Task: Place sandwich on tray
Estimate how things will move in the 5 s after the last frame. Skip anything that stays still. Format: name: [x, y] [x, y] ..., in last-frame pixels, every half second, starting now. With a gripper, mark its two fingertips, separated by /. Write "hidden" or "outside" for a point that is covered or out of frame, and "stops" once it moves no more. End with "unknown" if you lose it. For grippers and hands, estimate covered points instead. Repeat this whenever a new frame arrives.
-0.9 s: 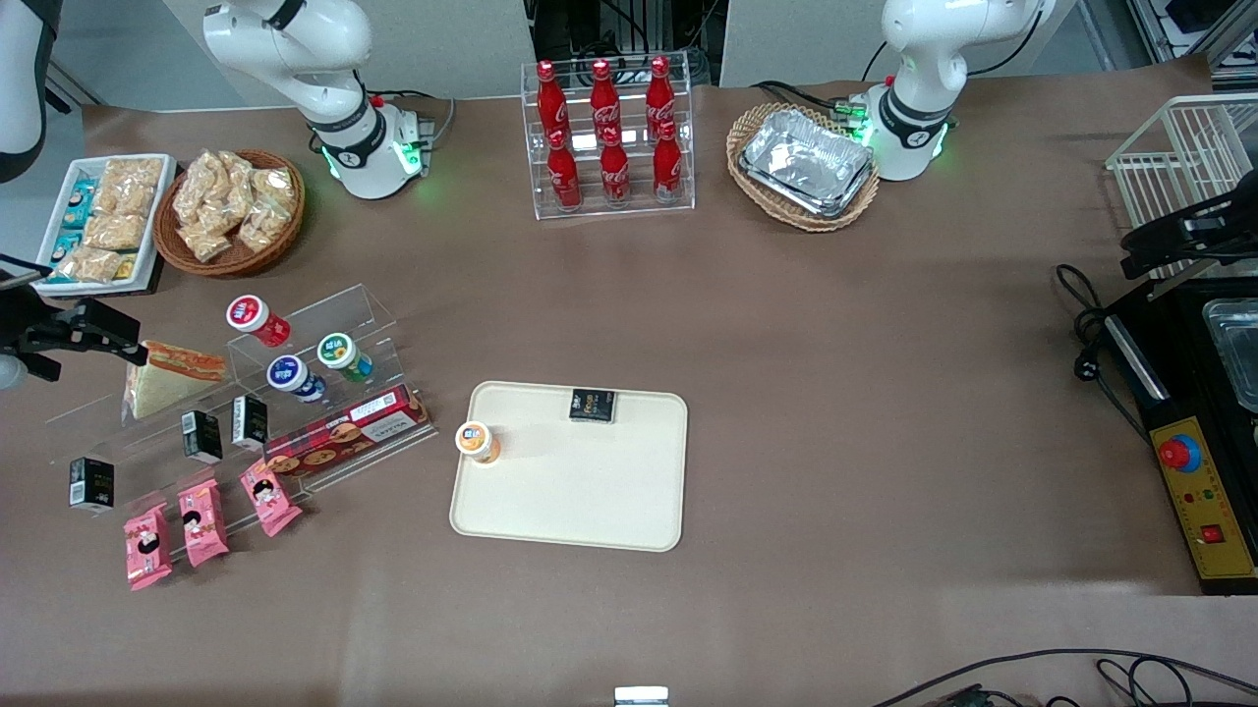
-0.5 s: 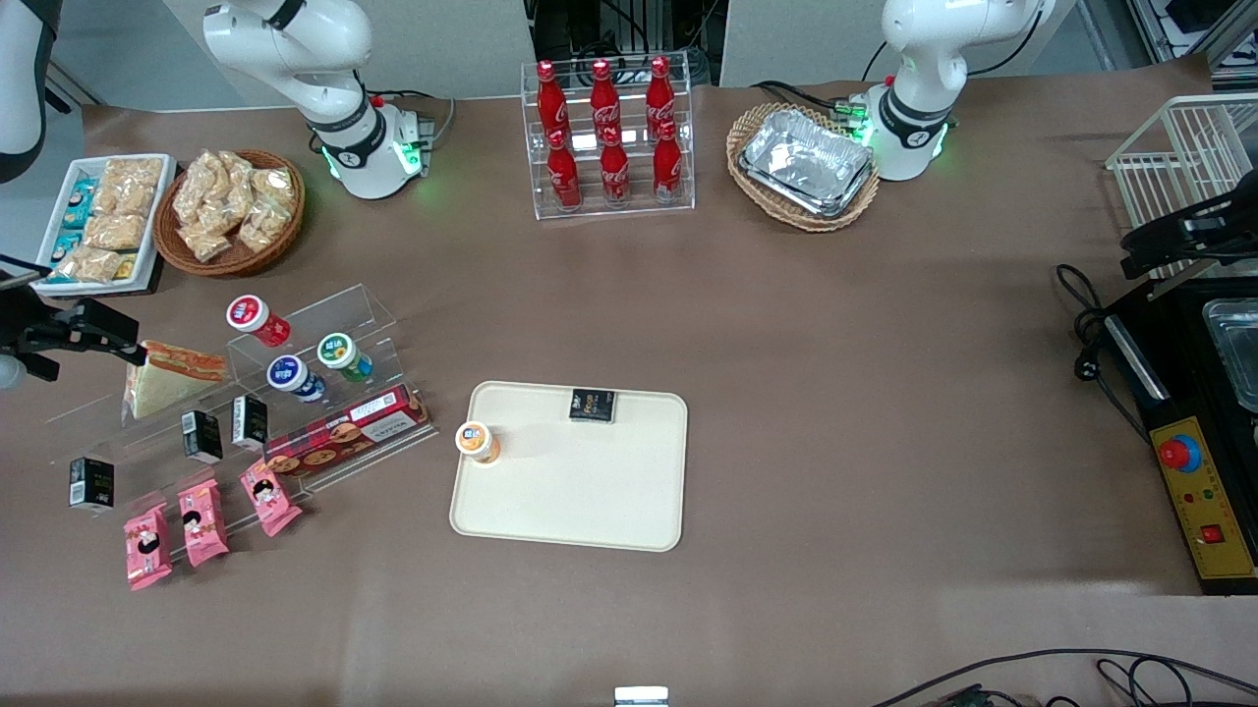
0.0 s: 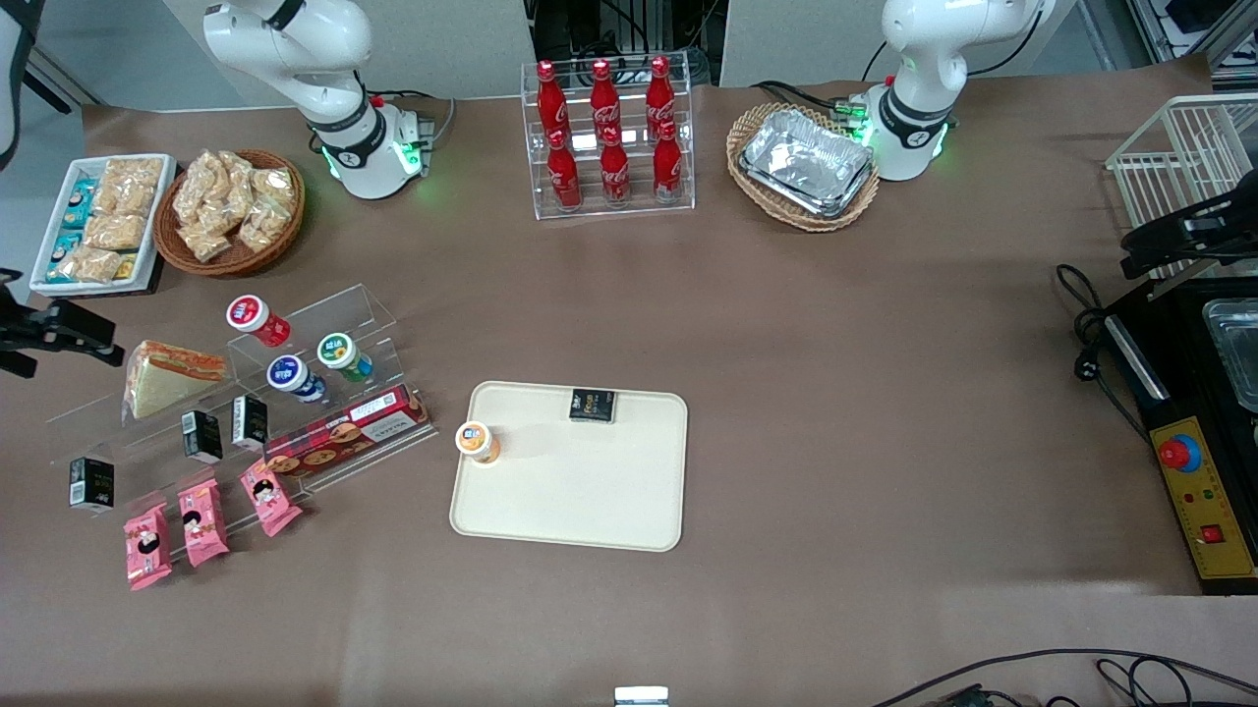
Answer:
wrapped triangular sandwich: [169, 377] [169, 377] [169, 377] [169, 377] [169, 377] [169, 377] [169, 377] [169, 377] [158, 375] [122, 363] [195, 389]
gripper: [41, 369]/[120, 359] outside/[56, 361] outside/[35, 348] [61, 325]/[85, 371] [109, 347]/[130, 392] [152, 363]/[171, 406] [148, 358]/[171, 398] [155, 367]/[172, 394] [152, 376]/[159, 386] [116, 378]/[116, 378] [198, 412]/[198, 412]

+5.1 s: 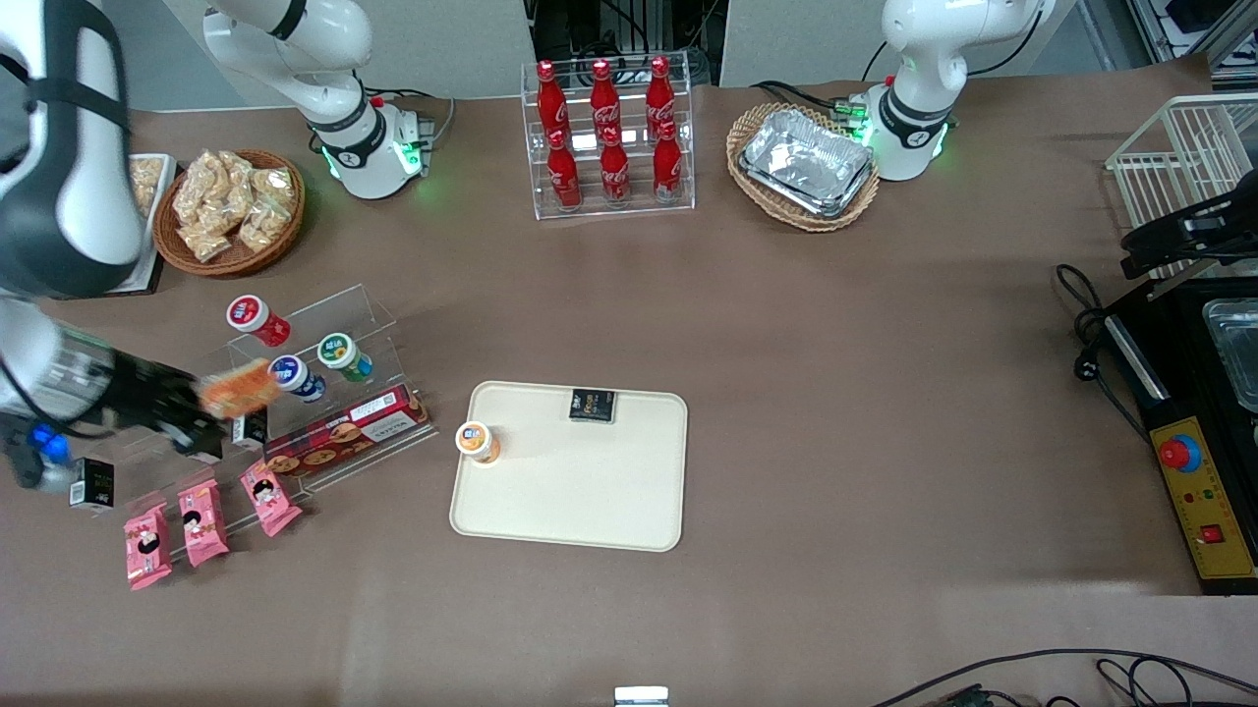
wrapped triangular sandwich: [224, 399] [371, 456] [470, 475] [514, 486] [537, 497] [560, 507] stops
gripper: [231, 426]/[231, 426] [369, 487]/[369, 487] [471, 505]/[471, 505] [535, 508]/[535, 508] [567, 512]/[567, 512] [565, 505]/[569, 527] [561, 490]/[570, 538] [553, 497]/[560, 546] [510, 468]/[530, 520] [421, 412]/[467, 452] [262, 379]/[323, 404]

